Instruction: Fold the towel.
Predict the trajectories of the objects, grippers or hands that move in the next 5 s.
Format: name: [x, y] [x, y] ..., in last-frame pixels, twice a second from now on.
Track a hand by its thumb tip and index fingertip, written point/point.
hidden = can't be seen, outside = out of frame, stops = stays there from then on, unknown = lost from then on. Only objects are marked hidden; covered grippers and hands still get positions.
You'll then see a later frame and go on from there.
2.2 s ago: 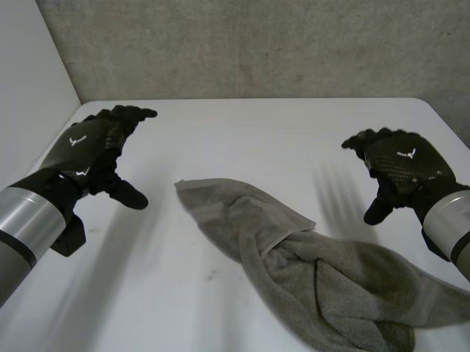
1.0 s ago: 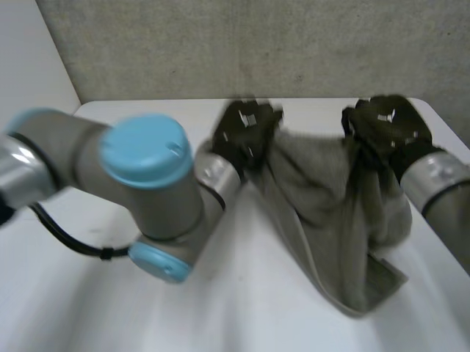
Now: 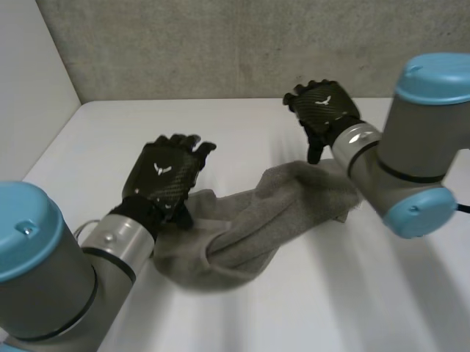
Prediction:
grey towel: [266, 218] [265, 218] [264, 218] [263, 219] [254, 191] [242, 142] [244, 151] [253, 203] [256, 203] [236, 217] [222, 227]
left robot hand: [189, 225]/[214, 146] [195, 234]/[216, 178] [201, 244]/[218, 211] [207, 253]/[220, 243] [190, 148]/[203, 140] [145, 71]/[157, 60] [133, 103]/[143, 90] [147, 182]/[155, 172] [145, 172]/[152, 163] [132, 149]/[139, 141] [121, 141]/[127, 133]
right robot hand: [313, 161]/[284, 102] [328, 200]/[297, 139] [343, 238]/[309, 177] [358, 276]/[322, 214] [299, 263]/[276, 194] [292, 134]/[278, 92] [314, 112]/[298, 85] [321, 222]/[298, 188] [334, 210]/[322, 198] [344, 158]/[334, 151] [330, 162]/[317, 148]

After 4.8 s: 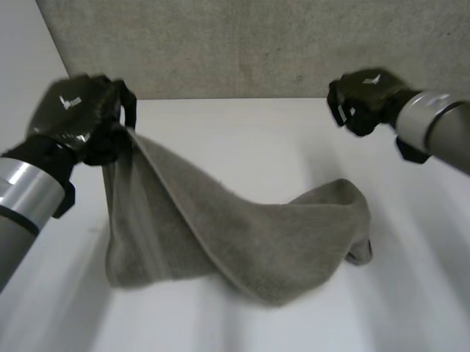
grey towel: [224, 226] [218, 228] [214, 230] [214, 230] [214, 231] [206, 219] [231, 235] [224, 66] [256, 164] [261, 178] [261, 183]
left robot hand: [125, 136]/[131, 128] [116, 149]/[122, 141] [112, 158]/[117, 150] [109, 151]/[114, 143] [108, 150]/[113, 142] [104, 145]/[111, 136] [142, 185]/[148, 175] [109, 38]/[116, 22] [140, 174]/[149, 162] [142, 187]/[150, 176] [141, 193]/[149, 182]
right robot hand: [350, 126]/[341, 123] [301, 215]/[282, 186] [248, 285]/[226, 240] [241, 299]/[219, 255] [242, 303]/[222, 263] [261, 248]/[248, 221] [311, 193]/[298, 180] [317, 51]/[303, 33] [341, 188]/[315, 151] [366, 232]/[355, 189] [365, 217]/[363, 196]

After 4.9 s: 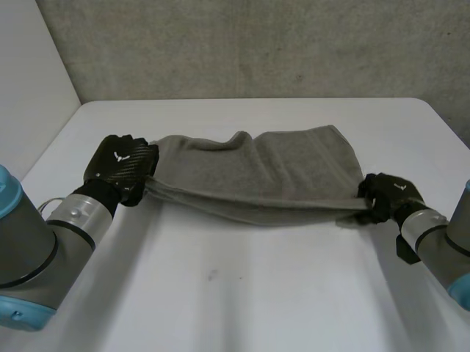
grey towel: [261, 179] [263, 199] [256, 155] [242, 125] [240, 179] [252, 227] [246, 212] [247, 211] [256, 212] [278, 215] [300, 219]
left robot hand: [143, 188]/[151, 177] [130, 210]/[140, 199] [116, 136]/[126, 122] [122, 104]/[130, 88] [123, 199]/[133, 187] [106, 247]/[122, 231] [135, 179]/[148, 158] [135, 179]/[153, 126] [137, 181]/[156, 108] [139, 187]/[155, 111] [142, 193]/[155, 114]
right robot hand: [361, 218]/[361, 197] [381, 212]/[370, 196] [398, 116]/[382, 100] [370, 92]/[356, 76] [351, 197]/[334, 183] [387, 234]/[368, 221] [353, 189]/[340, 170] [378, 195]/[353, 152] [383, 191]/[352, 141] [360, 174]/[332, 140] [336, 157]/[311, 140]

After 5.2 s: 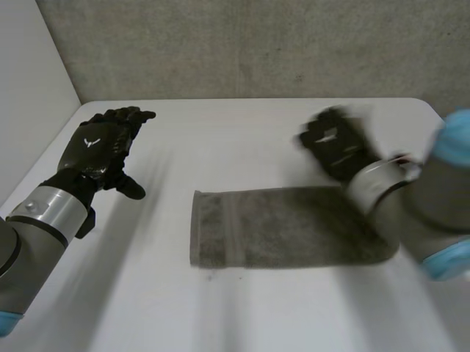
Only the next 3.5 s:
grey towel: [308, 220] [272, 227] [273, 228] [266, 230] [232, 236] [234, 239] stops
left robot hand: [142, 195]/[155, 115] [142, 192]/[154, 111] [180, 227]/[203, 156] [197, 247]/[226, 183] [130, 207]/[147, 131] [211, 208]/[234, 131] [196, 277]/[209, 208] [161, 172]/[172, 87]
right robot hand: [327, 150]/[303, 139] [191, 238]/[177, 226] [279, 238]/[266, 221] [322, 244]/[308, 226] [180, 282]/[162, 275] [282, 240]/[252, 172] [272, 260]/[241, 205] [347, 135]/[331, 56]

